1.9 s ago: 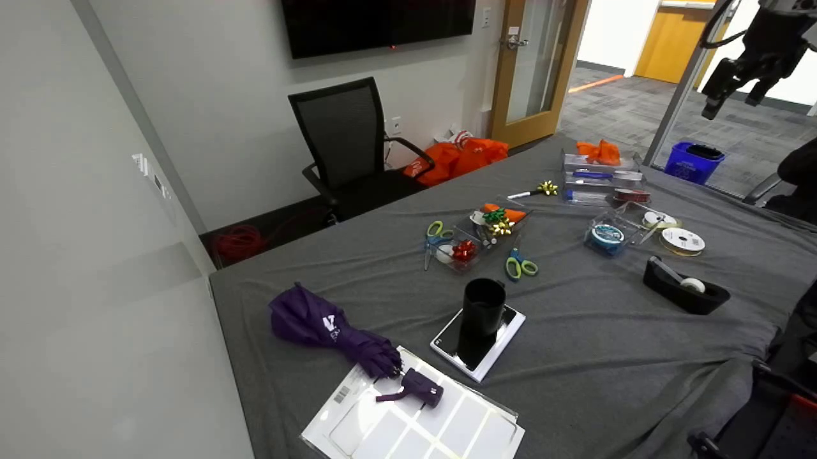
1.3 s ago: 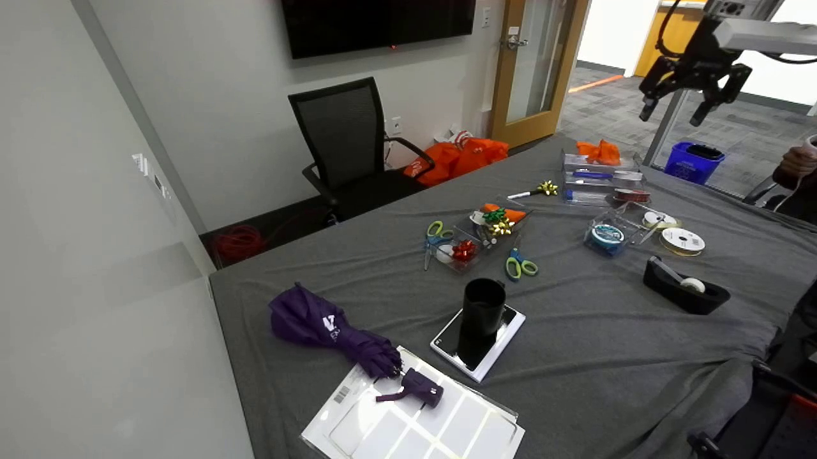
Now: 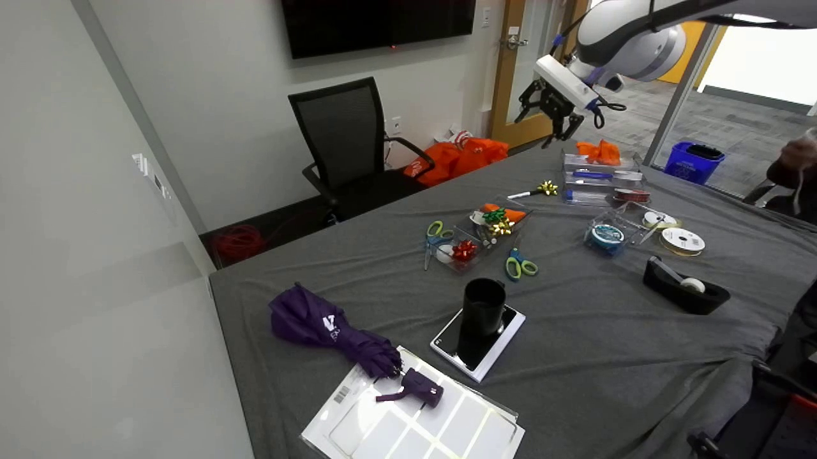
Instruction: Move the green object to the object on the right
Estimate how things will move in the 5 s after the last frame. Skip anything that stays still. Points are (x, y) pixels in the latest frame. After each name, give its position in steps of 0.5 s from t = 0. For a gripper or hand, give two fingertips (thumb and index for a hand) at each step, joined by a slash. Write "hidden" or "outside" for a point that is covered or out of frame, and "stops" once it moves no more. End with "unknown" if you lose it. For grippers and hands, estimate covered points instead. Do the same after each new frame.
human hand: (804, 139)/(814, 147) (802, 99)/(810, 110) (781, 124)/(791, 135) (779, 139)/(788, 150) (781, 152)/(792, 163) (778, 169)/(789, 178) outside outside outside outside outside
gripper: (544, 145)/(520, 122) (545, 145)/(520, 122) (530, 171)/(508, 151) (520, 192)/(499, 173) (515, 203)/(494, 187) (514, 213)/(492, 197) (507, 215)/(495, 207) (501, 214)/(501, 214) (503, 212)/(503, 212) (516, 192)/(515, 191) (521, 200)/(505, 192)

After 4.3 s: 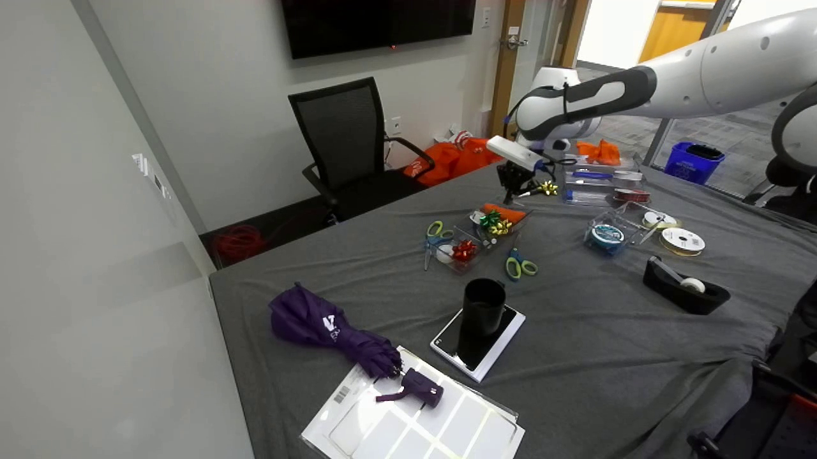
green gift bow: (492, 222) (492, 222) (492, 222) (492, 222) (492, 222) (492, 222) (492, 216) (502, 203) (529, 176) (551, 154) hidden
human hand: outside outside (800, 149)/(811, 159) (790, 155)/(802, 164) (783, 159)/(795, 170) (775, 175)/(787, 184) outside outside outside outside outside
gripper: (508, 203)/(508, 203) (521, 193)/(512, 188) (518, 209)/(496, 196) (517, 216)/(491, 201) (504, 216)/(492, 208) (501, 218)/(489, 210) (493, 218)/(493, 217) (498, 196)/(498, 196) (525, 167)/(525, 167) (561, 147)/(560, 147) (585, 136)/(584, 136)

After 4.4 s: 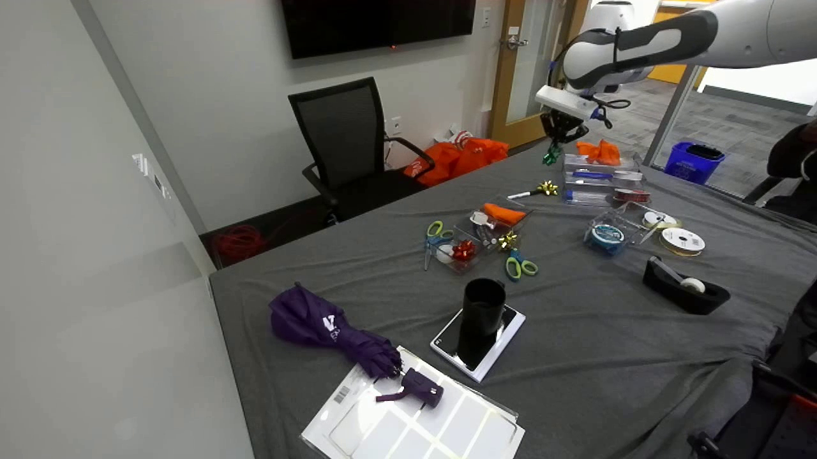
green gift bow: (551, 154) hidden hidden hidden hidden hidden (604, 174) hidden (604, 176) stops
gripper: (553, 151)/(553, 150) (582, 138)/(581, 138) (587, 140)/(586, 140) (584, 148)/(583, 148) (595, 146)/(595, 147) (605, 138)/(598, 144) (609, 135)/(589, 149) (598, 149)/(570, 161) (579, 174)/(548, 177) (574, 192)/(543, 187) (566, 203)/(537, 191)

